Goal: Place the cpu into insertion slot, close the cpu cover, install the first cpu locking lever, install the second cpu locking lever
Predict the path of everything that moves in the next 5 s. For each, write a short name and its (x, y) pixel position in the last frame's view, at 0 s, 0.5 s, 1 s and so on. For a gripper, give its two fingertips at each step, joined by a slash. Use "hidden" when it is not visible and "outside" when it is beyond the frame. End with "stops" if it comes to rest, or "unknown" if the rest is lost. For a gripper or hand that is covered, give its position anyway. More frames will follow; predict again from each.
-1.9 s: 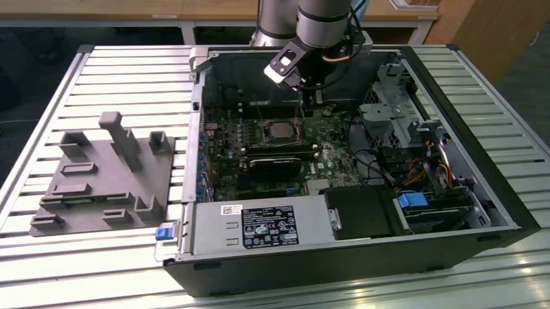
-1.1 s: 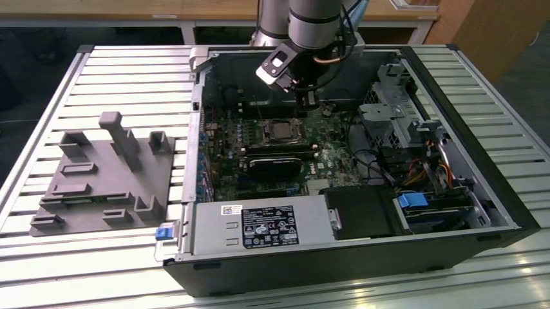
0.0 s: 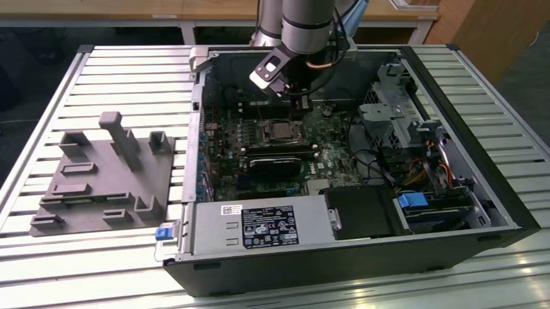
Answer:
gripper: (295, 125)/(295, 125) (294, 127)/(294, 126) (287, 128)/(287, 128) (282, 129)/(282, 129) (279, 130)/(279, 129) (276, 131)/(276, 131) stops

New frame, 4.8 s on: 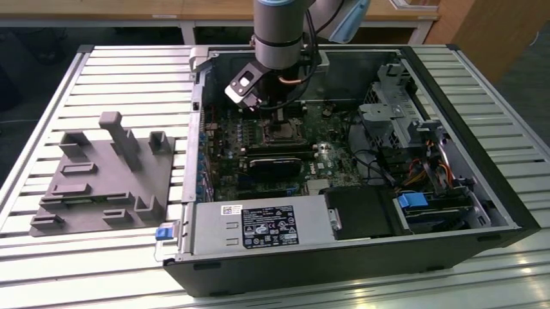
gripper: (276, 134)/(276, 134) (276, 132)/(276, 132) (277, 132)/(277, 132) (280, 132)/(280, 132) (282, 132)/(282, 131) (282, 132)/(282, 131) (282, 132)/(282, 131) (283, 130)/(283, 130) (283, 126)/(283, 126) (284, 120)/(284, 120) (284, 113)/(284, 113)

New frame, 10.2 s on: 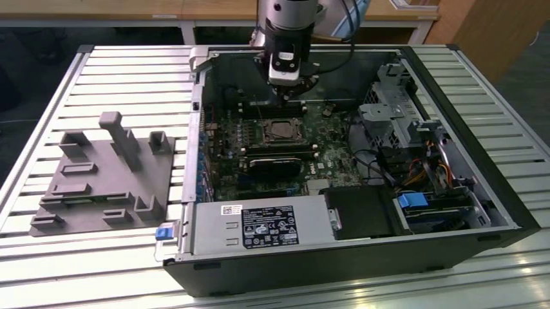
gripper: (282, 112)/(282, 112) (282, 112)/(281, 112) (281, 112)/(281, 112) (281, 112)/(281, 112) (281, 112)/(280, 112) (280, 112)/(280, 112) (280, 112)/(280, 112) (280, 112)/(280, 112) (280, 111)/(279, 111) (276, 110)/(276, 110) (271, 111)/(270, 111)

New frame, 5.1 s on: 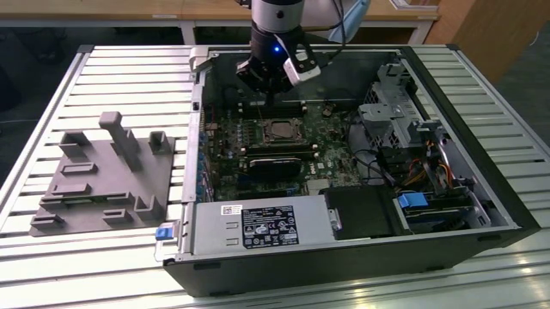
gripper: (270, 111)/(270, 111) (268, 111)/(268, 111) (266, 112)/(266, 112) (260, 112)/(260, 112) (256, 113)/(256, 113) (253, 113)/(252, 113) (252, 112)/(251, 112) (251, 110)/(251, 110) (251, 109)/(251, 109) (252, 109)/(252, 109) (256, 109)/(255, 109)

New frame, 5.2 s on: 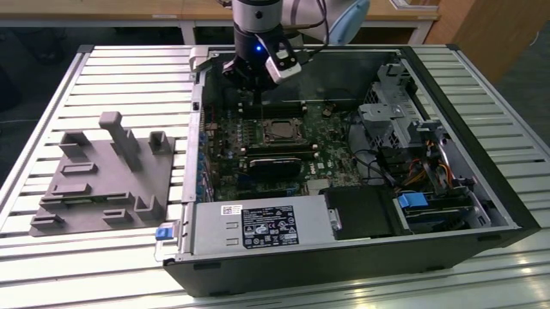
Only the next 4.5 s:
thin metal locking lever: (261, 112) (262, 111) (264, 111) (265, 111) (267, 111) (273, 112) (278, 113) stops
gripper: (257, 109)/(257, 109) (260, 109)/(260, 109) (261, 109)/(261, 109) (262, 109)/(261, 109) (263, 109)/(262, 109) (265, 109)/(265, 109) (269, 109)/(269, 109) stops

